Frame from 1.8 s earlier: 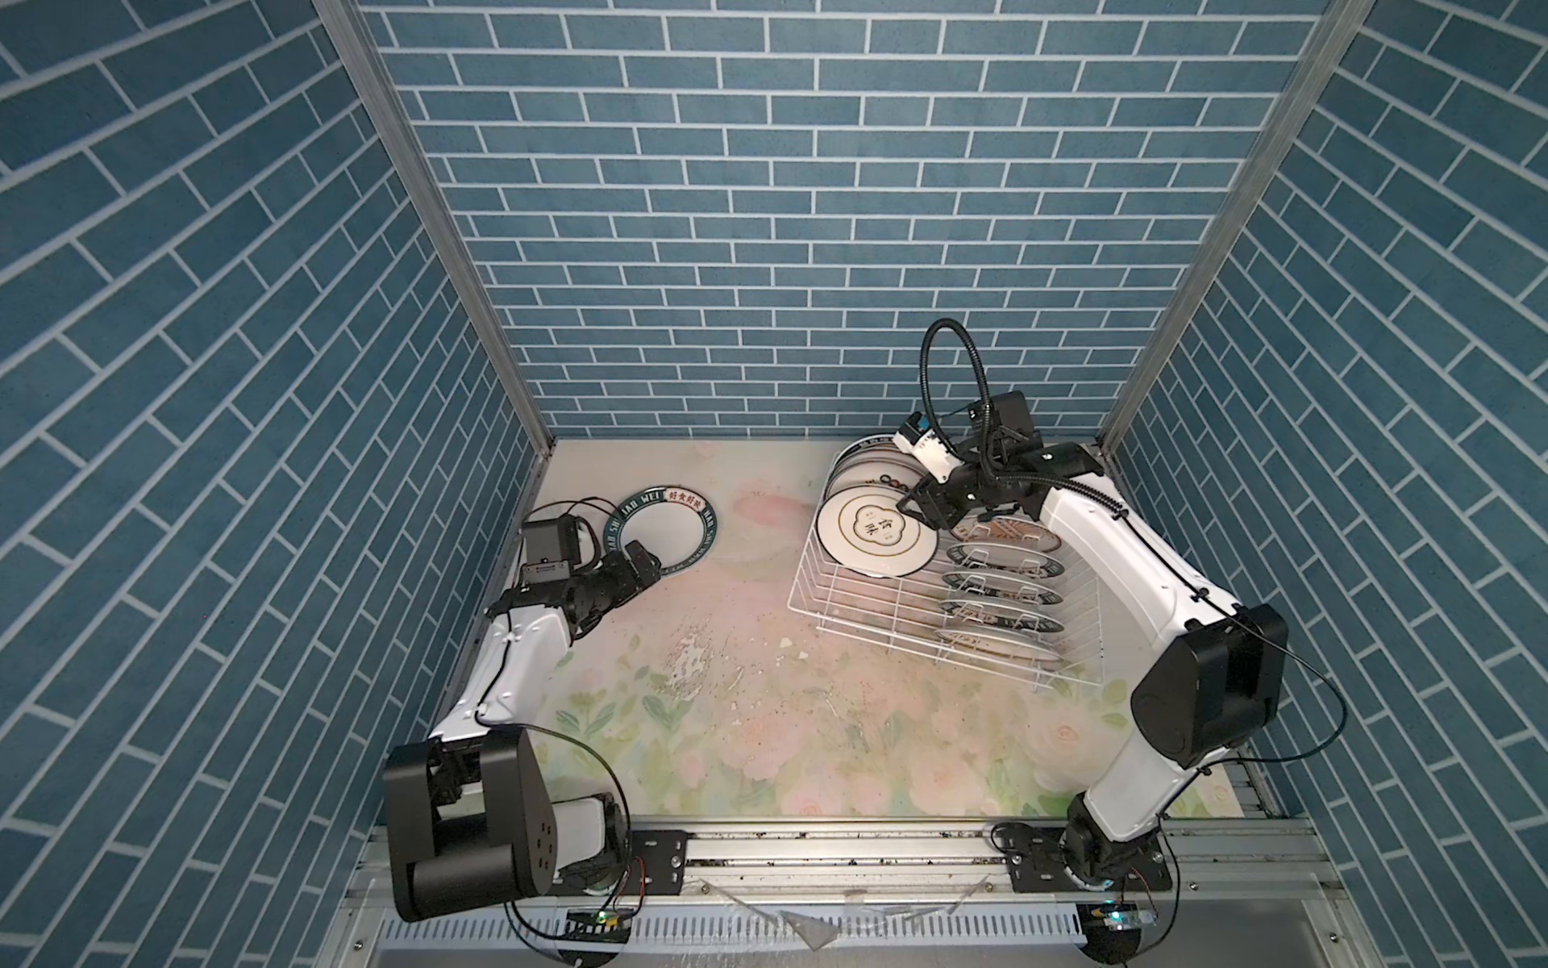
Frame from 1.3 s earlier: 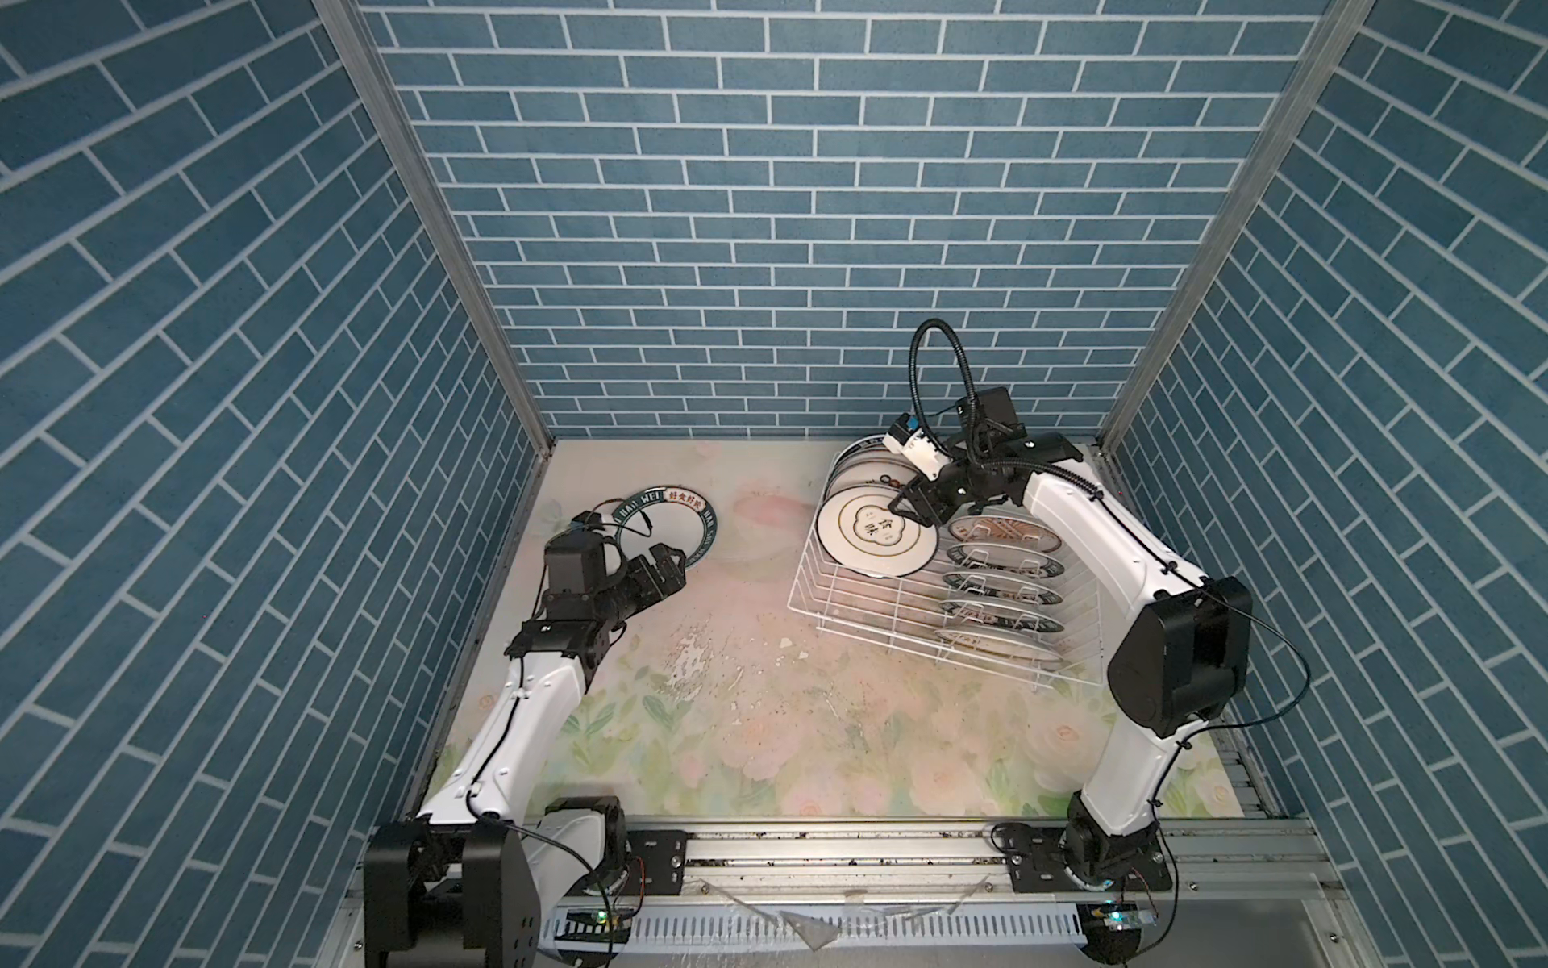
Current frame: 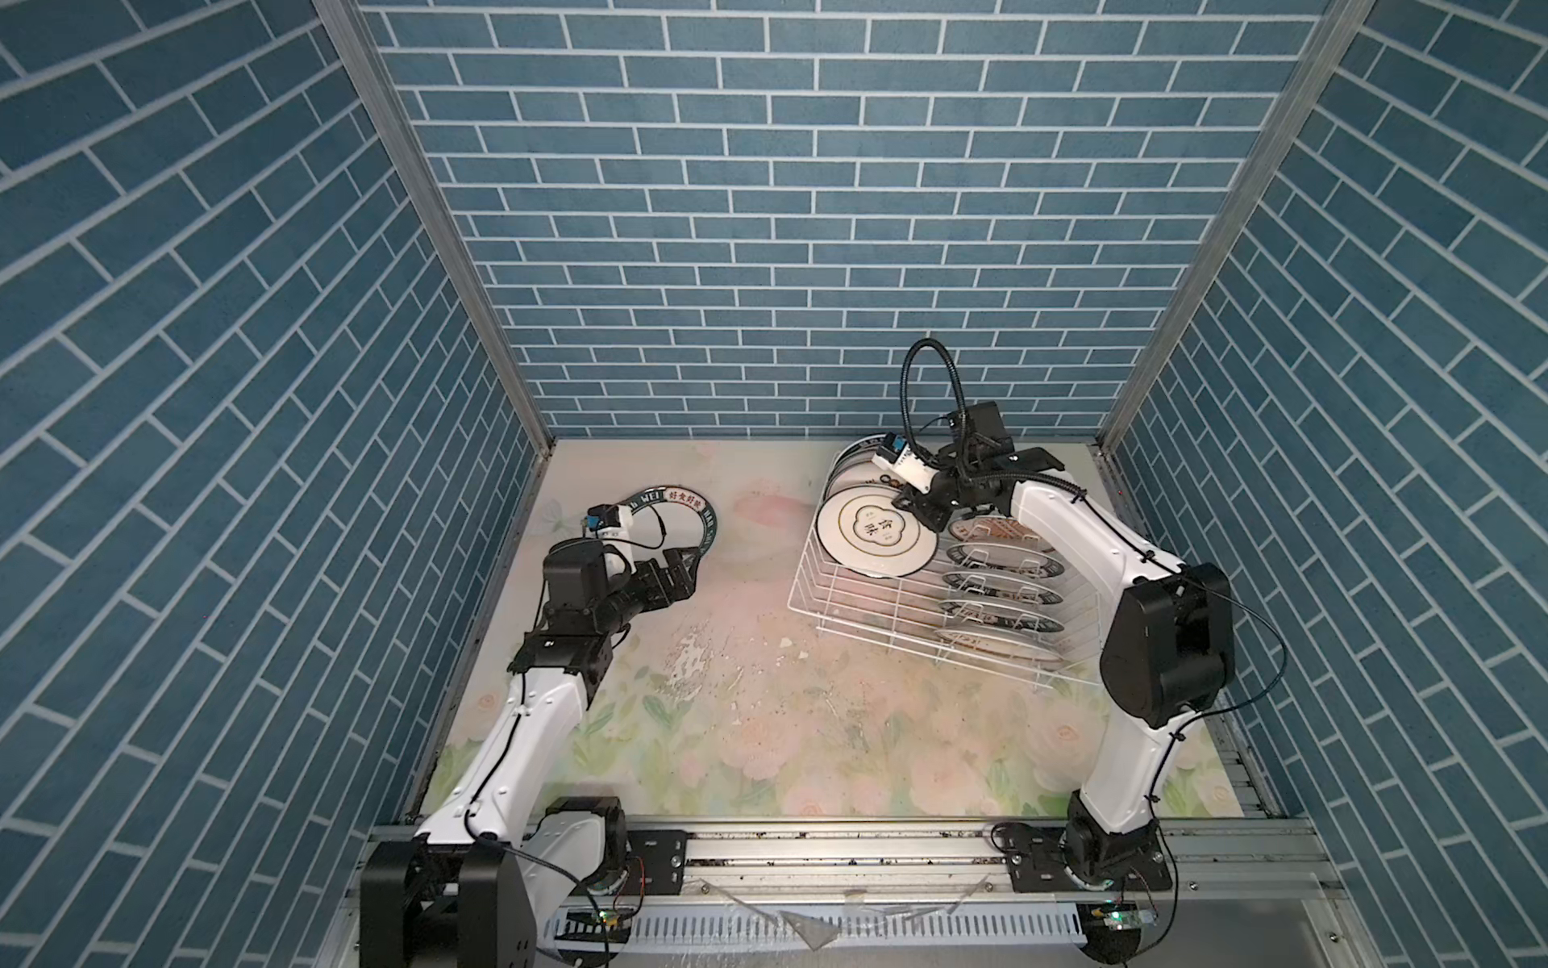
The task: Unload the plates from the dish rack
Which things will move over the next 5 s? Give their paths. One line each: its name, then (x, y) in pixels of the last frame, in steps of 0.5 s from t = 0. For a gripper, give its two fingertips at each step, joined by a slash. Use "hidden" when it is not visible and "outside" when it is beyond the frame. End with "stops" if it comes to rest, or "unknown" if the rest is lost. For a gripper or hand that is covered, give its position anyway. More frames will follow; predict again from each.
white plate with black emblem: (876, 530) (876, 537) (880, 544) (876, 491) (863, 448) (815, 455) (778, 478) (760, 481) (716, 484) (659, 513) (643, 521)
robot's left gripper: (649, 564)/(698, 552) (650, 561)/(700, 552) (654, 568)/(703, 558) (657, 562)/(706, 551) (689, 540)/(733, 533) (708, 516)/(740, 506) (718, 508)/(737, 502) (725, 510)/(728, 509) (697, 510)/(699, 509) (612, 546)/(614, 543) (615, 543)/(616, 540)
robot's right gripper: (892, 506)/(895, 501) (895, 511)/(896, 507) (902, 519)/(904, 516) (915, 513)/(917, 510) (917, 430)/(919, 429) (854, 463)/(855, 464) (823, 480)/(824, 482) (804, 484)/(805, 485) (785, 479)/(797, 481) (859, 469)/(886, 459) (914, 497)/(944, 485)

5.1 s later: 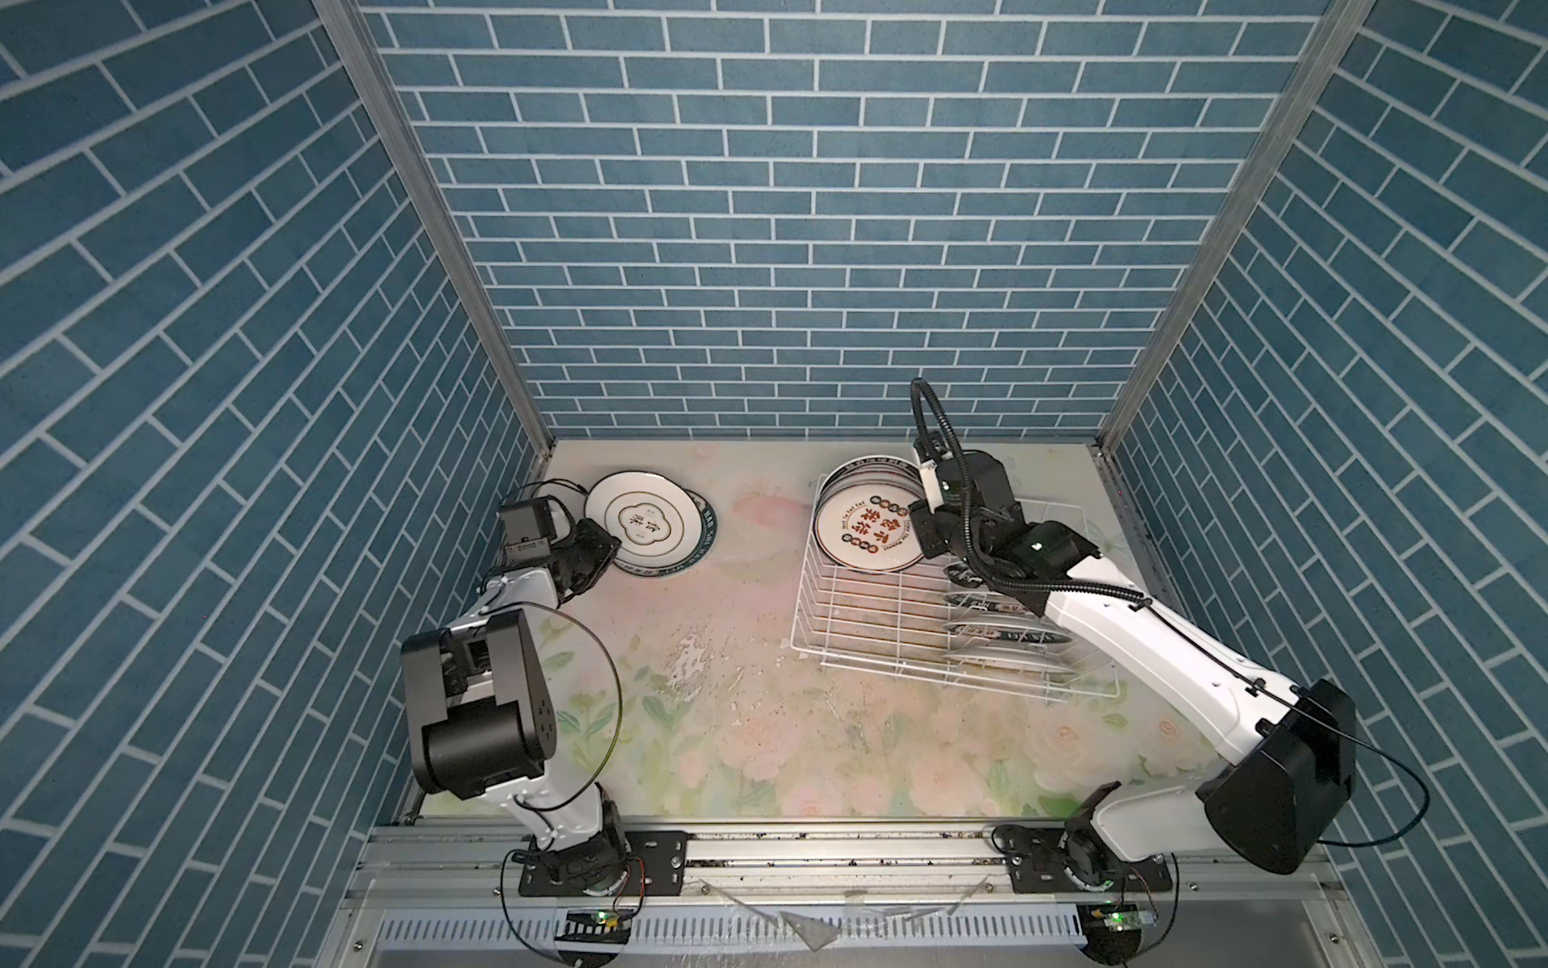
robot's left gripper: (615, 542)/(617, 540) (617, 546)/(621, 541) (613, 559)/(626, 539) (605, 560)/(625, 538) (607, 568)/(635, 543) (612, 601)/(656, 567) (645, 587)/(687, 561) (702, 600)/(746, 587) stops
robot's right gripper: (915, 505)/(945, 492) (914, 512)/(944, 499) (913, 514)/(943, 501) (909, 519)/(938, 506) (905, 526)/(934, 511) (895, 509)/(917, 490) (888, 510)/(901, 495) (891, 509)/(903, 495) (893, 499)/(906, 485) (891, 499)/(902, 486) (889, 510)/(899, 498)

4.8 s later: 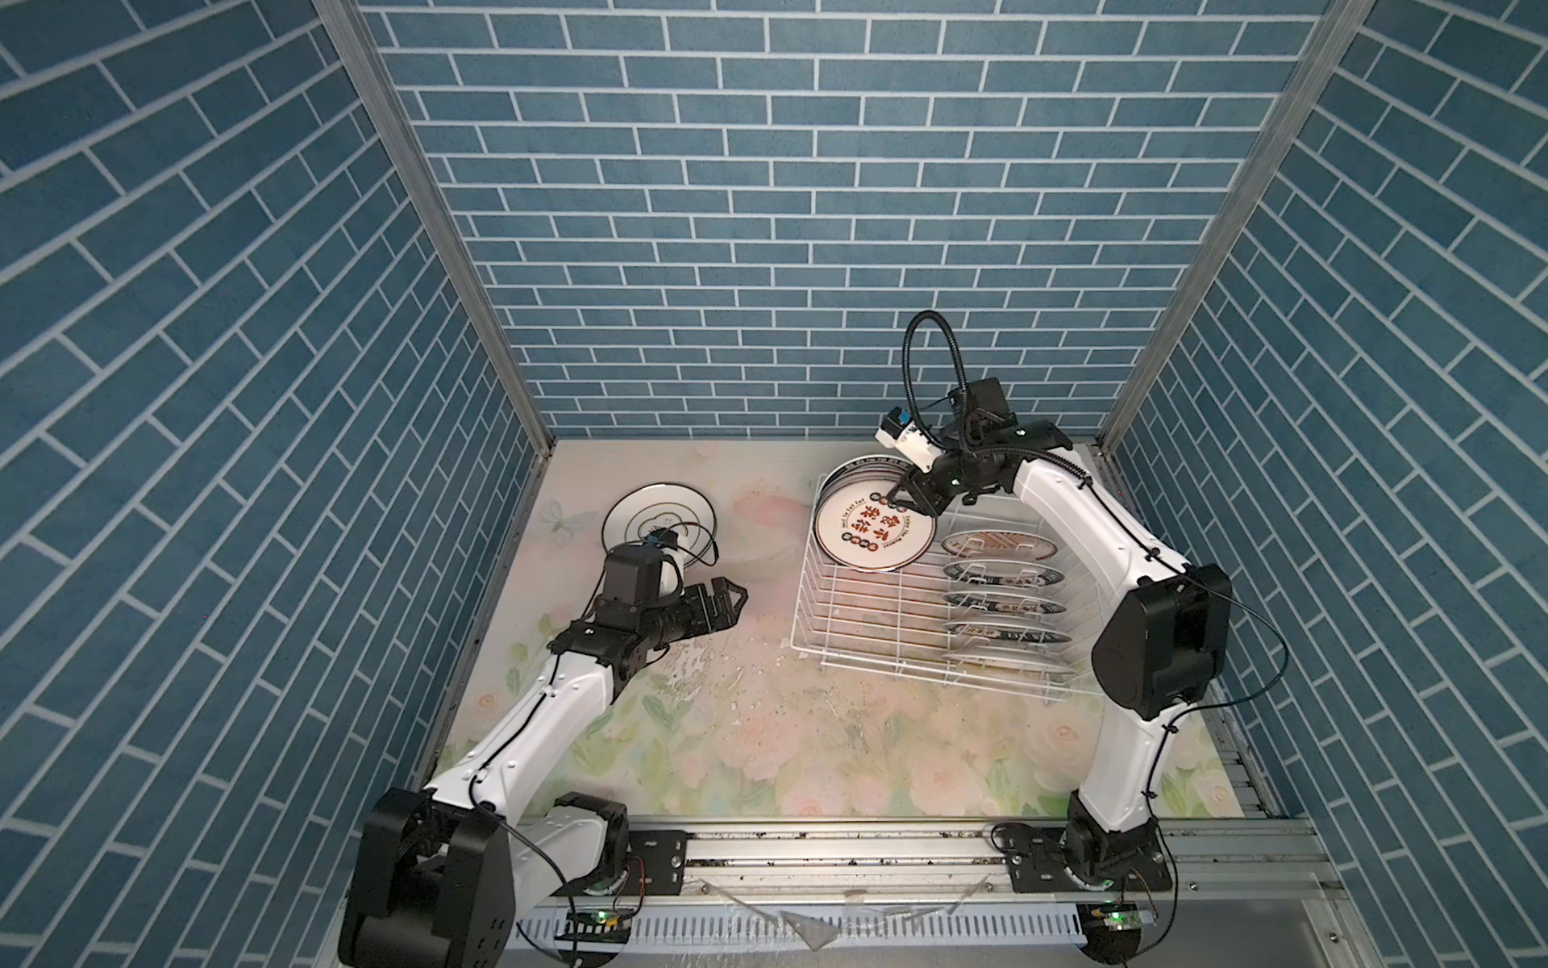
white plate with red characters: (876, 520) (874, 522) (873, 523) (873, 523) (873, 523) (873, 525) (873, 527) (873, 523) (871, 507) (861, 450) (818, 457)
robot's left gripper: (699, 606)/(745, 594) (700, 612)/(747, 599) (700, 612)/(747, 598) (700, 611)/(747, 598) (700, 611)/(747, 598) (700, 611)/(747, 598) (700, 610)/(747, 597) (699, 610)/(746, 596) (698, 601)/(745, 588) (698, 559)/(744, 549) (724, 524)/(761, 514)
robot's right gripper: (890, 499)/(900, 487) (895, 502)/(905, 489) (900, 489)/(911, 476) (898, 492)/(909, 480) (896, 494)/(905, 483) (895, 507)/(901, 500) (899, 504)/(902, 499) (908, 504)/(910, 501) (913, 491)/(915, 488) (914, 448)/(917, 447) (868, 466)/(870, 466)

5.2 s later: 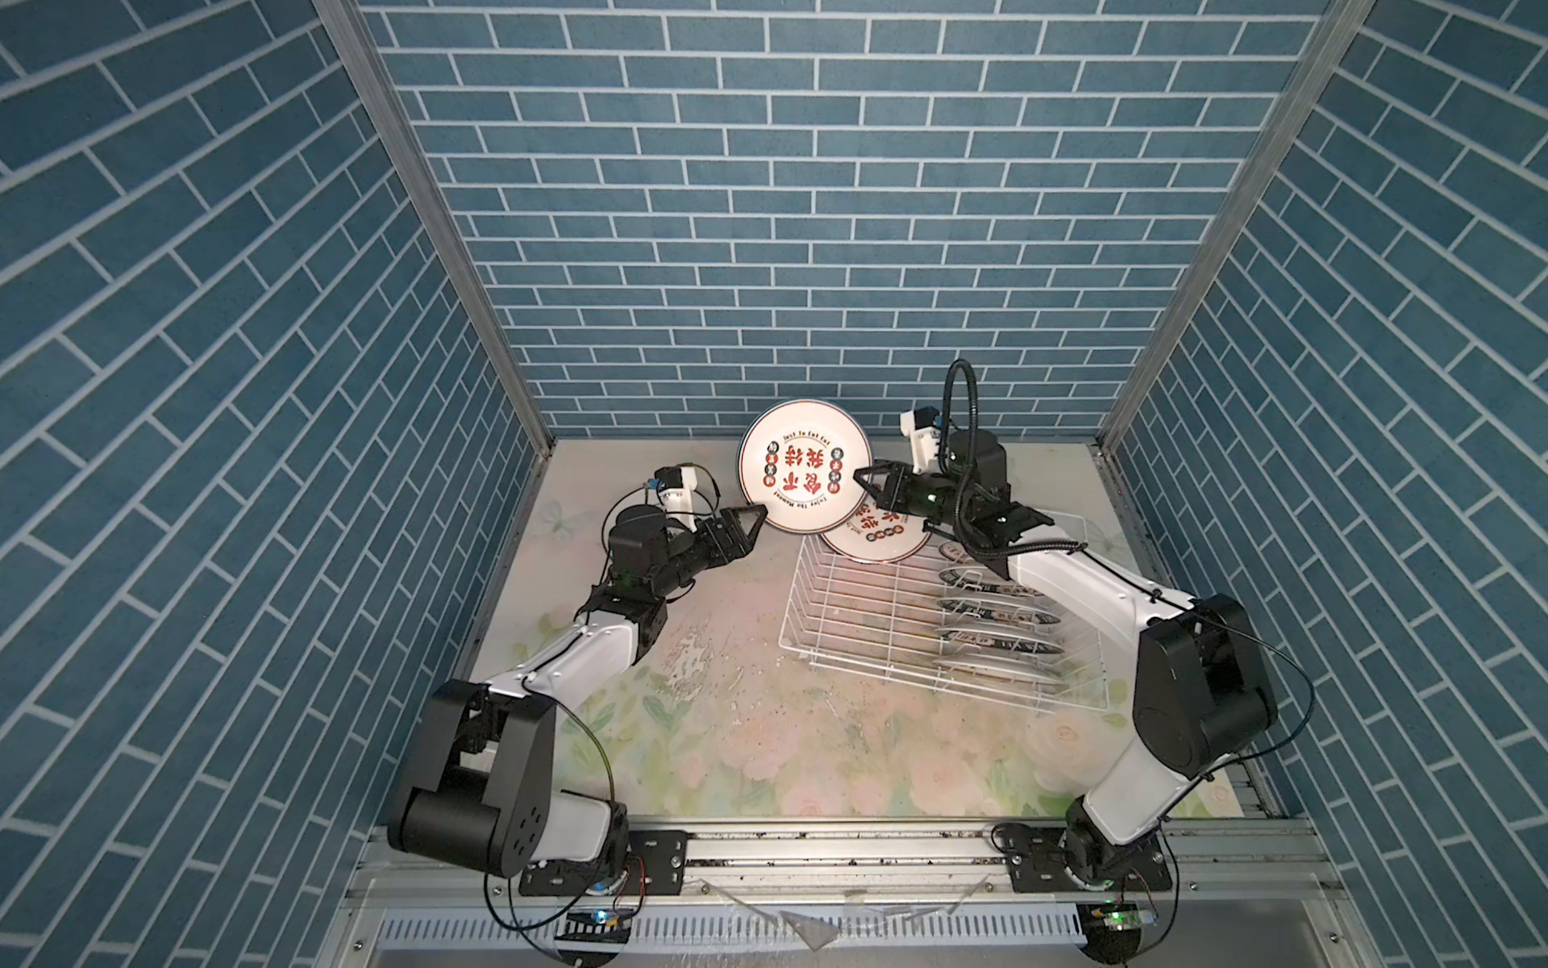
white plate with red characters: (805, 467) (786, 480) (773, 481) (690, 498) (639, 508) (643, 524) (647, 527) (658, 526) stops
robot's left gripper: (730, 520)/(764, 509) (736, 508)/(748, 502) (738, 496)/(739, 495) (677, 506)/(679, 504) (610, 525)/(612, 522) (615, 541)/(618, 537) (605, 547)/(622, 526) (605, 560)/(630, 537) (607, 573)/(637, 547) (647, 581)/(689, 553) (660, 575)/(703, 552)
robot's right gripper: (856, 473)/(857, 474) (831, 487)/(833, 487) (822, 489)/(824, 490) (820, 474)/(834, 473) (896, 482)/(922, 473) (913, 494)/(940, 484) (911, 496)/(938, 485) (909, 501)/(935, 490) (915, 505)/(940, 492) (899, 504)/(917, 488) (898, 502)/(915, 487)

